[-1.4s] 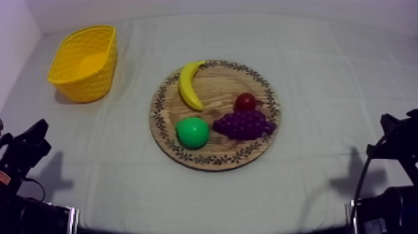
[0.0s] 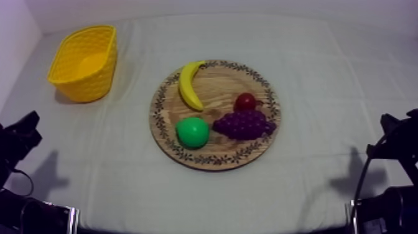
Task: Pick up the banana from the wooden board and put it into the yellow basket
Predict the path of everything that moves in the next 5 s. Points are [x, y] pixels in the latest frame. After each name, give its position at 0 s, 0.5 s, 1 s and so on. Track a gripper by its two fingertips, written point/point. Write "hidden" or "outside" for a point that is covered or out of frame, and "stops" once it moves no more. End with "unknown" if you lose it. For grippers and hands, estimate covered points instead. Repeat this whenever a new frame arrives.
yellow banana: [189, 85] [189, 85] [189, 85] [189, 85] [189, 85] [189, 85] [189, 85] [189, 85] [189, 85] [167, 74] [129, 57]
robot's left gripper: [38, 118]/[38, 118] [25, 57]/[25, 57] [66, 20]/[66, 20] [127, 37]/[127, 37] [139, 63]/[152, 59] [133, 73]/[162, 64] [145, 77]/[174, 70] [163, 84]/[191, 80] [176, 88]/[199, 86] [180, 91]/[195, 90] [155, 74]/[172, 72]

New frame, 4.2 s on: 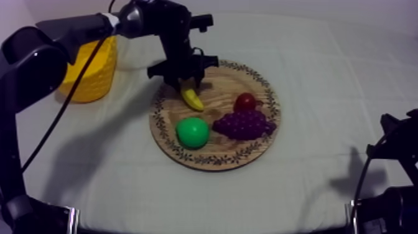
yellow banana: [189, 85] [152, 67] [115, 50] [84, 38] [78, 48] [82, 55] [87, 65] [89, 70] stops
robot's left gripper: [178, 90]/[199, 88] [173, 92]/[188, 91] [134, 56]/[151, 53] [69, 50]/[84, 43] [64, 63]/[77, 56] [76, 65]/[89, 59] [82, 70]/[96, 62] [86, 59]/[89, 57] [90, 40]/[91, 39] [43, 89]/[43, 89] [37, 124]/[37, 124]

